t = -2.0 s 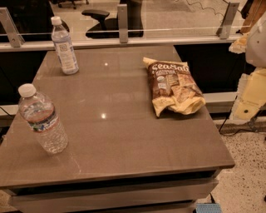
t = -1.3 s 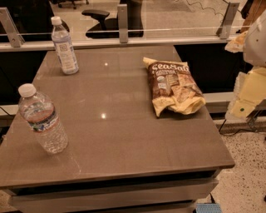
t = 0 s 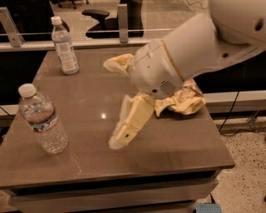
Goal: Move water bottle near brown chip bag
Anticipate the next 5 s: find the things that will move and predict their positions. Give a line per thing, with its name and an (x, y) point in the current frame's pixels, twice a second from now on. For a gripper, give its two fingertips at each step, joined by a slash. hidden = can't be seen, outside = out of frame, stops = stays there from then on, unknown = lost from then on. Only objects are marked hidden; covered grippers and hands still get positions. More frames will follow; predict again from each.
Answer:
clear water bottle with red-edged label: (43, 119) (43, 119) (43, 119) (43, 119) (43, 119) (43, 119) (43, 117) (61, 97) (89, 70) (87, 67) (91, 59)
robot gripper with yellow fingers: (113, 145)/(104, 65) (91, 151)/(81, 65) (75, 150)/(64, 67) (61, 145)/(51, 70) (47, 145)/(39, 73) (34, 138)/(32, 85) (26, 127)/(33, 92) (46, 104)/(54, 73) (75, 74)/(86, 46) (75, 72)/(85, 43) (79, 63)/(89, 36)

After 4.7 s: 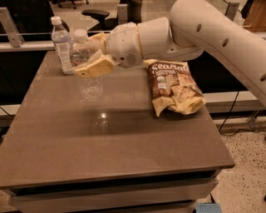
clear water bottle with red-edged label: (86, 66) (93, 55) (100, 45) (110, 38) (123, 40) (132, 44) (134, 49) (134, 52) (135, 52) (136, 52) (137, 51)
robot gripper with yellow fingers: (74, 71)/(84, 42) (82, 59)/(91, 33) (89, 47)/(98, 23) (99, 39)/(108, 17) (113, 41)/(123, 21) (122, 44)/(132, 27) (124, 49)/(135, 32) (124, 50)/(134, 35) (126, 51)/(136, 35) (128, 55)/(138, 32) (130, 59)/(139, 28)

